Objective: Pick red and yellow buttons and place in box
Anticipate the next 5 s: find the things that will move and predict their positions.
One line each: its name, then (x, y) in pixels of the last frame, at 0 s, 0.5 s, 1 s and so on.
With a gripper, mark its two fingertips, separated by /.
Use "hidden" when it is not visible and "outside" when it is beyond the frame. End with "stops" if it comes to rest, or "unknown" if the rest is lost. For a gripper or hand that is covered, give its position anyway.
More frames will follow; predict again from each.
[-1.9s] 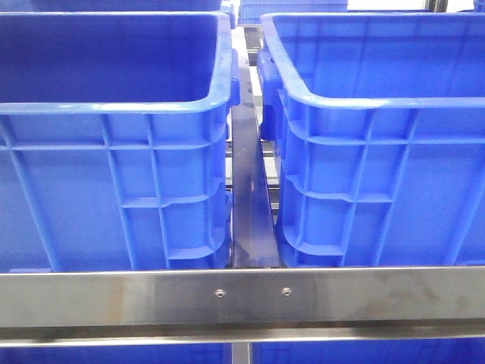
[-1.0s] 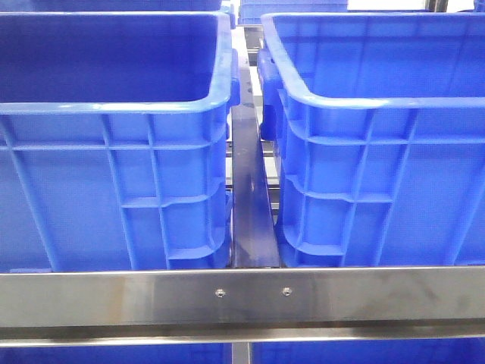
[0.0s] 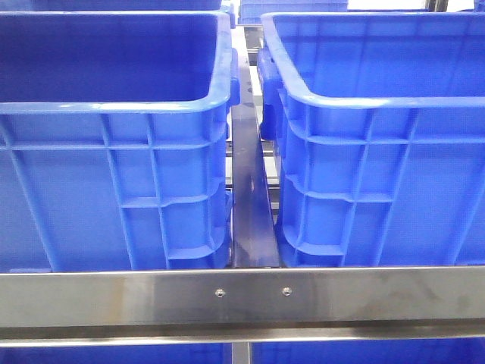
yellow push button: hidden hidden hidden hidden (45, 59) (119, 36) (223, 19) (258, 17) stops
left gripper: outside (0, 133)/(27, 121) (0, 159)/(30, 150) (6, 155)/(27, 148) (28, 98)/(47, 83) (105, 43)/(127, 35) (207, 17)/(228, 13) (243, 13)/(261, 8) stops

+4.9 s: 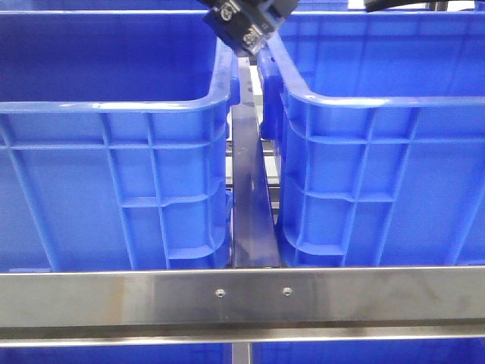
yellow push button: (258, 16) (258, 16) (259, 18) (327, 15) (374, 30) (379, 62) (383, 93) (384, 105) stops
left gripper: (242, 12)/(261, 8) (242, 12)/(261, 8) (242, 21)/(266, 8) (236, 27)/(278, 3) (231, 27)/(283, 0) (229, 27)/(281, 0) (227, 27)/(280, 0) (226, 27)/(279, 0) (226, 27)/(279, 0) (224, 28)/(278, 0) (223, 30)/(276, 0)
right gripper: (366, 7)/(371, 0) outside (292, 0)/(288, 0) outside outside outside (365, 93)/(396, 99) (358, 92)/(398, 97) (370, 70)/(412, 76) (410, 25)/(450, 25) outside

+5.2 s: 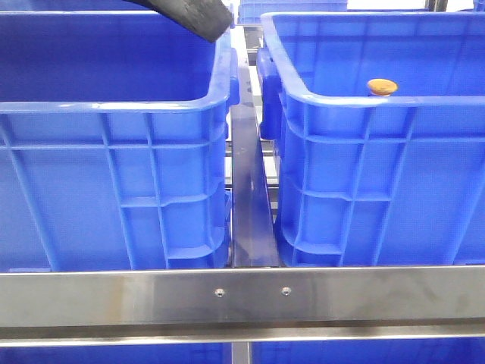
red push button: hidden hidden hidden hidden hidden hidden (103, 69) (203, 5) (286, 18) stops
left gripper: (222, 30)/(275, 0) (129, 34)/(193, 0) (21, 33)/(94, 11) (20, 99)/(95, 83) (32, 140)/(87, 128) (53, 147)/(80, 137) (90, 79)/(114, 68) (191, 7)/(210, 4) (271, 36)/(292, 19) stops

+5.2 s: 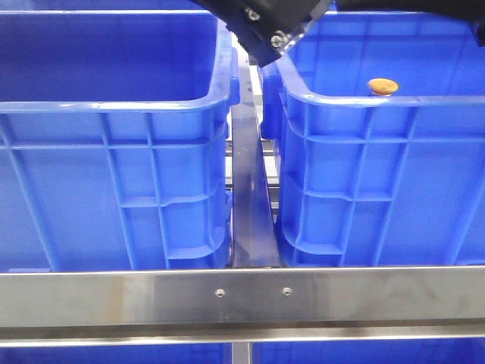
red push button: (285, 18) (283, 17) (361, 2) (480, 21) (477, 82) (474, 92) (471, 102) hidden hidden hidden hidden
left gripper: (270, 36)/(291, 18) (252, 30)/(297, 0) outside outside outside outside outside outside outside (193, 44)/(217, 39) (127, 9)/(142, 6)
right gripper: (337, 5)/(341, 0) (314, 0)/(311, 0) outside outside (468, 56)/(483, 64) (455, 69)/(483, 78) (442, 83)/(483, 91) (438, 74)/(477, 85) outside outside outside

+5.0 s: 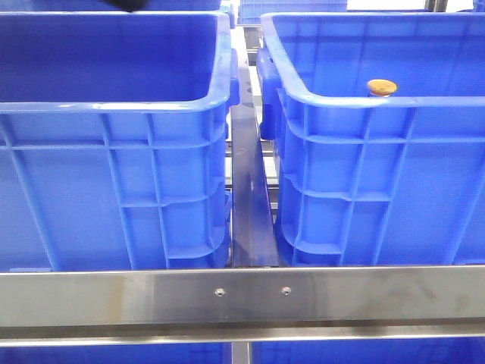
left gripper: (127, 9)/(142, 6) (0, 24)/(2, 20) outside outside outside outside outside outside outside outside outside

